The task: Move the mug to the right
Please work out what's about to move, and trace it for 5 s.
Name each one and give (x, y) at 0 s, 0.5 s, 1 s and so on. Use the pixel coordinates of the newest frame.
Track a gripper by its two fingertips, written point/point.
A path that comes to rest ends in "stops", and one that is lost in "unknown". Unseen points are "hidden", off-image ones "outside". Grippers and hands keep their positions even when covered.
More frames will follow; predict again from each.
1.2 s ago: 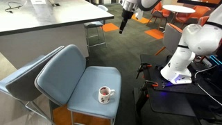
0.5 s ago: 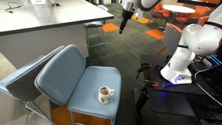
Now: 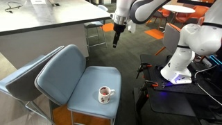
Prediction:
white patterned mug: (105, 95) (105, 95) (105, 95) (105, 95) (105, 95) (105, 95) (105, 95) (106, 95) (106, 89) (107, 82) (108, 80)
gripper: (116, 41)/(114, 47) (109, 57)/(106, 64) (107, 71)/(103, 78) (104, 79)/(100, 86) (104, 83)/(100, 90) (105, 84)/(102, 90) (109, 85)/(106, 90) (107, 89)/(107, 91) (107, 84)/(107, 85) (111, 75)/(111, 76) (111, 76)/(110, 76)

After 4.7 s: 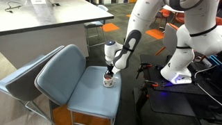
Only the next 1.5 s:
gripper: (112, 75)/(112, 76) (111, 76)/(109, 77) (114, 73)/(108, 77) (118, 65)/(110, 70)

